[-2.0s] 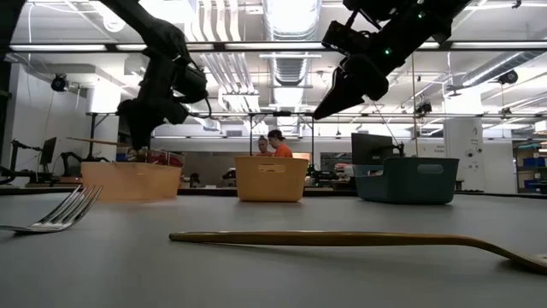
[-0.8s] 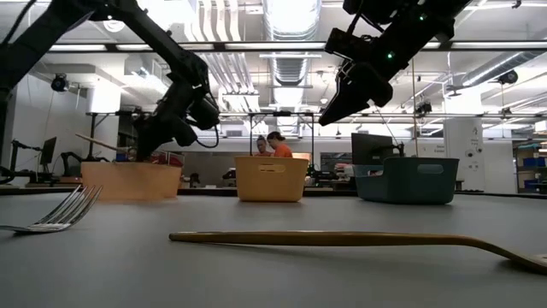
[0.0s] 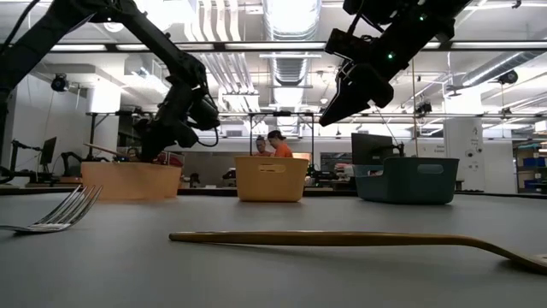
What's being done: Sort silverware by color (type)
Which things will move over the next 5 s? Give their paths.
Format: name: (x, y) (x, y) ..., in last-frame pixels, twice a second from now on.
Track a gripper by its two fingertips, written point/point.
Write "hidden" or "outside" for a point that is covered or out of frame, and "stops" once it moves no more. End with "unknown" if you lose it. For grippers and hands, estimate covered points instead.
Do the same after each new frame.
slim gold utensil: (124, 156) (129, 160) (131, 163) (133, 165) (135, 166) (138, 168) (139, 169) (140, 170) hidden hidden hidden
robot's left gripper: (143, 162)/(143, 162) (145, 166)/(145, 166) (145, 172)/(145, 172) (149, 174)/(149, 174) (152, 174)/(152, 174) (155, 175)/(155, 175) (157, 176)/(157, 176) (157, 176)/(157, 176) (157, 177)/(158, 177) (153, 171)/(155, 171) (172, 135)/(174, 135)

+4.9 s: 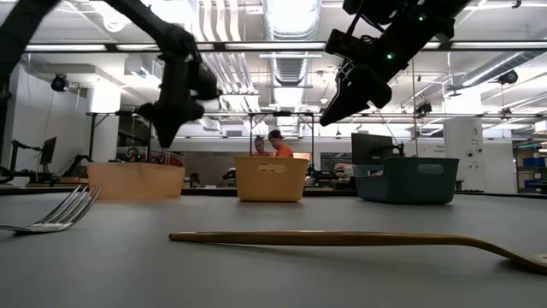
silver fork with orange handle: (47, 216) (47, 216) (47, 216) (47, 216) (47, 216) (47, 216) (47, 216) (47, 216) (47, 216) (58, 214) (85, 206)
robot's left gripper: (163, 146)/(165, 146) (207, 95)/(208, 94) (204, 74)/(204, 72) (191, 69)/(190, 66) (132, 91)/(126, 87) (102, 111)/(94, 107) (94, 133)/(86, 129) (110, 142)/(75, 124) (102, 210)/(65, 202) (91, 219)/(71, 215) (78, 212)/(76, 212)
robot's right gripper: (321, 125)/(321, 123) (314, 115)/(315, 116) (298, 68)/(299, 73) (280, 51)/(283, 59) (265, 87)/(269, 95) (316, 94)/(318, 105) (332, 102)/(333, 111) (329, 103)/(330, 112) (328, 102)/(329, 111) (321, 102)/(322, 110) (312, 100)/(313, 108)

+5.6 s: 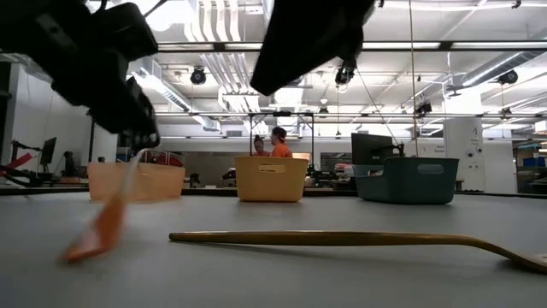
silver fork with orange handle: (117, 198) (209, 133) (225, 121) (221, 125) (223, 126) (231, 127) (243, 125) (255, 122) (267, 121) (278, 125) (276, 139)
robot's left gripper: (154, 132)/(154, 131) (193, 73)/(193, 73) (202, 64)/(202, 64) (202, 65)/(202, 65) (202, 66)/(202, 66) (202, 64)/(203, 63) (195, 33)/(195, 27) (182, 19)/(179, 19) (190, 46)/(190, 48) (188, 57)/(190, 59) (189, 56)/(191, 59)
robot's right gripper: (262, 87)/(266, 91) (225, 63)/(232, 65) (223, 74)/(231, 75) (204, 106)/(229, 108) (211, 110)/(222, 110) (213, 111)/(214, 111) (217, 118)/(218, 118) (247, 142)/(247, 142) (262, 124)/(263, 124) (277, 129)/(277, 129) (266, 145)/(266, 145)

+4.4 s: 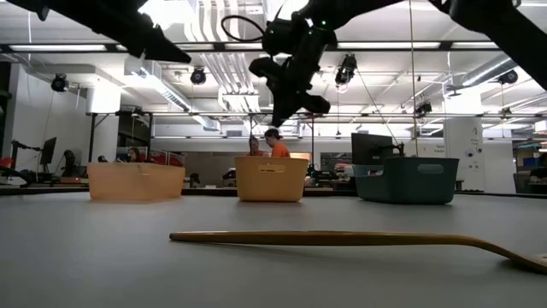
silver fork with orange handle: (279, 121) (275, 139) (277, 143) (276, 151) (276, 159) (275, 165) (275, 165) (275, 166) hidden hidden hidden
robot's right gripper: (276, 126)/(277, 126) (267, 144)/(267, 144) (268, 149)/(268, 149) (269, 154)/(269, 155) (266, 166)/(266, 166) (268, 171)/(268, 171) (263, 170)/(264, 170) (264, 173)/(264, 173) (266, 180)/(266, 181) (265, 181)/(266, 181) (261, 179)/(269, 182)

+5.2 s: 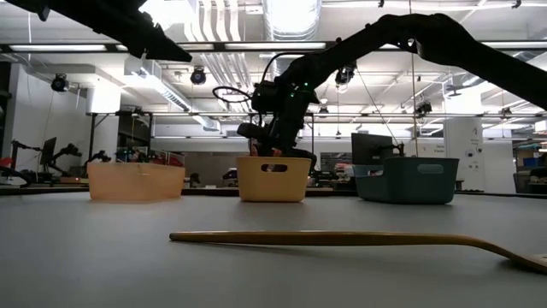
robot's left gripper: (189, 57)/(191, 60) (189, 57)/(191, 60) (189, 57)/(190, 60) (188, 58)/(191, 60) (193, 60)/(194, 52) (207, 37)/(204, 21) (243, 17)/outside (297, 50)/(299, 32) (347, 75)/(352, 64) (391, 111)/(409, 96) (403, 172)/(435, 176)
robot's right gripper: (260, 179)/(270, 183) (258, 152)/(266, 156) (251, 98)/(256, 101) (257, 69)/(259, 75) (294, 60)/(294, 65) (326, 35)/(323, 40) outside outside outside outside outside

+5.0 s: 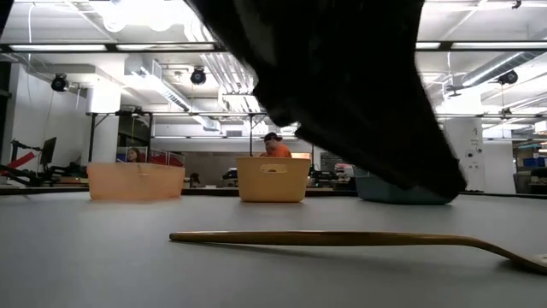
gold fork: (374, 243) (374, 243) (374, 243) (364, 243) (358, 229) (326, 174) (241, 94) (175, 73) (135, 87) (118, 102) (115, 110)
robot's left gripper: (403, 172)/(435, 176) (377, 201)/(403, 212) (353, 228)/(373, 246) (353, 237)/(361, 246) (356, 237)/(357, 237) (317, 168)/(318, 168) (243, 84)/(243, 84) (182, 75)/(182, 75) (143, 90)/(143, 90) (125, 107)/(125, 108) (124, 119)/(124, 119)
robot's right gripper: outside outside outside outside outside outside outside outside (349, 43)/(349, 45) (335, 52)/(336, 53) (331, 65)/(332, 65)

